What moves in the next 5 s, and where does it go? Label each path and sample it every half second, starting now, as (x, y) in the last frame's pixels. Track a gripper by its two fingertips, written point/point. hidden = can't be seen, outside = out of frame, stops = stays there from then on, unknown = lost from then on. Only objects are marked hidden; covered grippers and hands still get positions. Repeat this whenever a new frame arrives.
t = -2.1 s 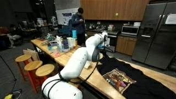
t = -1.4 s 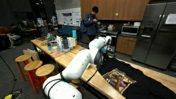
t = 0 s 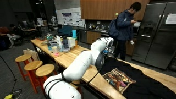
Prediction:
black printed t-shirt: (132, 79) (132, 79) (132, 79) (133, 78) (136, 79) (138, 80) (140, 80) (140, 81) (140, 81) (139, 80) (138, 80)
gripper: (102, 63)/(101, 62) (101, 63)/(101, 62) (103, 58)/(103, 58) (112, 54)/(111, 54) (124, 56)/(124, 55) (135, 61)/(135, 61) (142, 73)/(141, 71) (148, 81)/(145, 74) (152, 82)/(147, 73) (150, 80)/(144, 72) (136, 73)/(130, 68)

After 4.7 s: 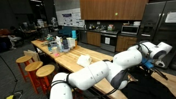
black printed t-shirt: (139, 80) (138, 80) (138, 80) (138, 80) (138, 80) (138, 80) (138, 80) (138, 80) (132, 77) (127, 74) (122, 72)
gripper: (145, 77)/(139, 70) (127, 70)/(121, 66) (119, 62)/(115, 59) (125, 58)/(122, 54) (132, 62)/(130, 58) (139, 70)/(137, 66) (141, 77)/(139, 72) (135, 75)/(134, 70) (129, 73)/(127, 69) (123, 70)/(119, 66) (114, 67)/(110, 62)

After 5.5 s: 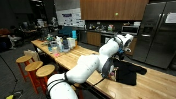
gripper: (117, 62)/(113, 58) (129, 61)/(125, 57) (143, 67)/(139, 61) (138, 67)/(133, 61) (127, 66)/(122, 61) (135, 66)/(129, 61) (143, 69)/(137, 62) (138, 71)/(133, 65) (139, 72)/(135, 66) (138, 73)/(136, 67) (135, 73)/(134, 68)

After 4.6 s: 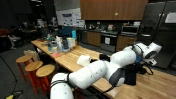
black printed t-shirt: (119, 70) (119, 70) (119, 69) (117, 67) (114, 65) (110, 65) (106, 66) (103, 67) (104, 67) (105, 66) (106, 65)
gripper: (138, 73)/(135, 67) (135, 73)/(134, 69) (135, 70)/(134, 69) (134, 61)/(133, 60) (124, 55)/(123, 55) (112, 55)/(111, 54) (100, 56)/(100, 56) (93, 61)/(93, 61) (97, 68)/(96, 68) (102, 64)/(97, 64) (106, 59)/(100, 61)

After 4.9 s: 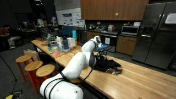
black printed t-shirt: (106, 65) (108, 64) stops
gripper: (106, 59)/(100, 61) (110, 56)/(104, 57) (114, 54)/(108, 56) (114, 53)/(108, 56) (114, 54)/(108, 56) (108, 50)/(103, 53) (103, 46)/(99, 50) (102, 48)/(99, 52) (100, 48)/(98, 53) (98, 49)/(96, 53) (86, 47)/(86, 52)

